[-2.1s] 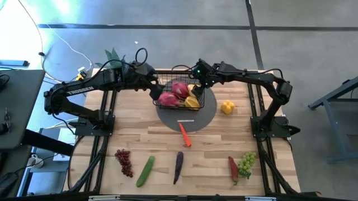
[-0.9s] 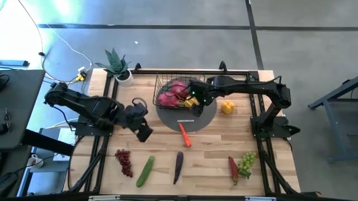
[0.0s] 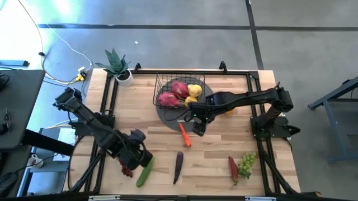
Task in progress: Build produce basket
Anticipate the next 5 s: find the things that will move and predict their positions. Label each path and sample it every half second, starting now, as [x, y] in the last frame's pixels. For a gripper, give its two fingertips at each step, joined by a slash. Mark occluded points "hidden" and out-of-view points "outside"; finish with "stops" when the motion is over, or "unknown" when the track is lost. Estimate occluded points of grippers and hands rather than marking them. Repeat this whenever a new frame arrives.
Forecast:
green cucumber: [145, 171] [145, 171] [145, 171] [145, 172] [145, 172] [147, 167] [153, 154] [157, 132] [159, 110] [163, 93] [166, 82]
robot's left gripper: [140, 148]/[148, 155] [138, 156]/[147, 163] [142, 163]/[151, 169] [143, 164]/[152, 169] [146, 164]/[151, 167] [150, 162]/[152, 164] [157, 149]/[159, 152] [163, 126]/[165, 129] [163, 103]/[165, 105] [168, 87]/[170, 89] [169, 70]/[171, 72]
robot's right gripper: [197, 127]/[201, 117] [197, 130]/[201, 119] [198, 130]/[202, 119] [199, 129]/[203, 118] [199, 129]/[203, 118] [199, 129]/[203, 118] [200, 128]/[205, 117] [201, 127]/[208, 118] [199, 123]/[208, 115] [198, 119]/[208, 112] [198, 109]/[208, 102]

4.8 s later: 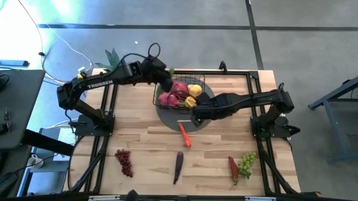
robot's left gripper: [168, 76]/[170, 79] [170, 69]/[172, 71] [173, 74]/[175, 77] [173, 76]/[175, 78] [171, 76]/[173, 79] [171, 75]/[175, 80] [167, 73]/[171, 79] [157, 73]/[161, 79] [146, 88]/[150, 95] [142, 97]/[145, 104] [142, 98]/[145, 105]
robot's right gripper: [198, 113]/[208, 105] [199, 107]/[208, 100] [199, 105]/[208, 98] [200, 106]/[209, 98] [201, 105]/[210, 97] [201, 105]/[210, 97] [197, 108]/[206, 101] [192, 121]/[201, 114] [188, 131]/[197, 125] [184, 137]/[194, 132] [180, 140]/[189, 135]

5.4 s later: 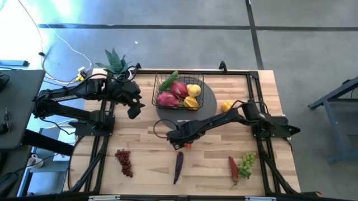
orange carrot: [185, 136] [185, 136] [185, 137] hidden [167, 133] [166, 119] [165, 105] [166, 93] [169, 83] [173, 89] [175, 94]
robot's left gripper: [142, 98]/[145, 105] [142, 98]/[145, 105] [142, 98]/[144, 105] [142, 98]/[144, 105] [142, 98]/[144, 105] [138, 89]/[143, 95] [135, 84]/[141, 90] [134, 83]/[140, 88] [134, 83]/[140, 88] [134, 83]/[140, 87] [136, 85]/[142, 90]
robot's right gripper: [182, 142]/[190, 138] [185, 141]/[189, 139] [186, 143]/[188, 142] [176, 144]/[178, 142] [171, 140]/[173, 138] [172, 126]/[174, 124] [171, 108]/[172, 106] [174, 87]/[174, 85] [174, 76]/[173, 74] [175, 79]/[173, 75] [177, 80]/[176, 76]

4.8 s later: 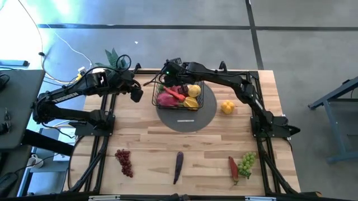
robot's left gripper: [135, 84]/[141, 88] [138, 89]/[143, 94] [139, 90]/[143, 96] [142, 98]/[144, 105] [142, 113]/[144, 120] [142, 120]/[146, 125] [153, 130]/[157, 135] [143, 143]/[144, 152] [132, 151]/[127, 160] [127, 156]/[120, 163] [128, 157]/[121, 164]
robot's right gripper: [176, 78]/[175, 73] [178, 89]/[178, 84] [178, 113]/[181, 109] [184, 124]/[187, 120] [184, 121]/[187, 117] [187, 102]/[190, 98] [191, 95]/[194, 90] [191, 98]/[193, 93] [190, 102]/[193, 99] stops

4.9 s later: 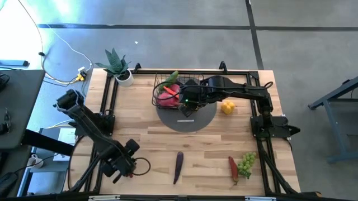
red grape bunch: [124, 162] hidden hidden hidden hidden [153, 119] [155, 101] [159, 94] [163, 88] [166, 83] [167, 84]
robot's left gripper: [128, 157]/[121, 164] [128, 157]/[121, 163] [130, 157]/[124, 162] [129, 156]/[129, 157] [141, 142]/[141, 142] [153, 119]/[153, 119] [161, 99]/[161, 99] [165, 83]/[165, 83] [165, 84]/[165, 84] [166, 86]/[166, 86] [164, 84]/[168, 85]
robot's right gripper: [189, 102]/[193, 99] [189, 103]/[193, 99] [189, 103]/[193, 100] [189, 109]/[193, 105] [189, 116]/[193, 112] [189, 117]/[193, 114] [189, 117]/[193, 114] [189, 117]/[193, 114] [189, 110]/[192, 106] [190, 105]/[192, 100] [190, 105]/[192, 100]

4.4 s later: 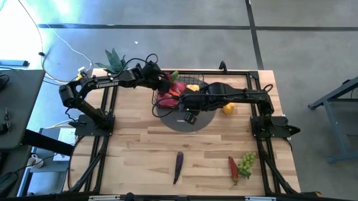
robot's left gripper: [166, 86]/[166, 86] [164, 85]/[168, 86] [165, 76]/[169, 77] [163, 72]/[166, 75] [156, 69]/[159, 73] stops
robot's right gripper: [190, 105]/[192, 101] [190, 105]/[192, 100] [190, 105]/[192, 100] [189, 111]/[192, 107] [188, 121]/[195, 115] [195, 130]/[202, 124] [215, 135]/[224, 132] [234, 149]/[243, 149] [242, 157]/[251, 157] [242, 163]/[252, 162] [244, 161]/[253, 160]

